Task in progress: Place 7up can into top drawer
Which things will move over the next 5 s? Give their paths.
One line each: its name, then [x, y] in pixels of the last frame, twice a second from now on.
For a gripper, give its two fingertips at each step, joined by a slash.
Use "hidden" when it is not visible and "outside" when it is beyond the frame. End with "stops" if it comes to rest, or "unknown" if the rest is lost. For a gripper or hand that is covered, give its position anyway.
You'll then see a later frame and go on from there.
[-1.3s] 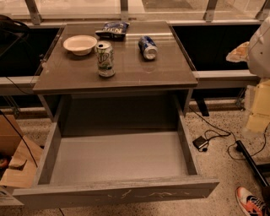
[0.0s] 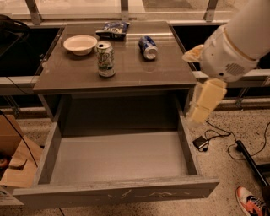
green and silver 7up can: [105, 59] [105, 59] [105, 59] [105, 59] [105, 59] [105, 59] [105, 59] [105, 59] [105, 59] [101, 61] [97, 62]
robot gripper: [192, 124]/[184, 57] [176, 116]/[169, 55] [159, 107]/[154, 52] [145, 102]/[143, 51] [127, 97]/[131, 48] [113, 90]/[119, 43] [105, 84]/[113, 40] [101, 78]/[109, 38] [95, 71]/[100, 41] [91, 68]/[95, 45] [88, 68]/[91, 46]

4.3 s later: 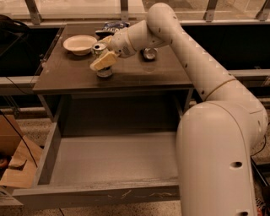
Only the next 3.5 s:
green and silver 7up can: [102, 60] [98, 62] [99, 74] [101, 91] [104, 109] [103, 114] [102, 118] [101, 121]
robot gripper: [92, 67]/[97, 45] [89, 68]/[92, 45] [90, 81]/[91, 57] [94, 100]/[92, 75] [97, 119]/[92, 92] [96, 124]/[92, 98] [94, 128]/[92, 104] [93, 131]/[92, 108]

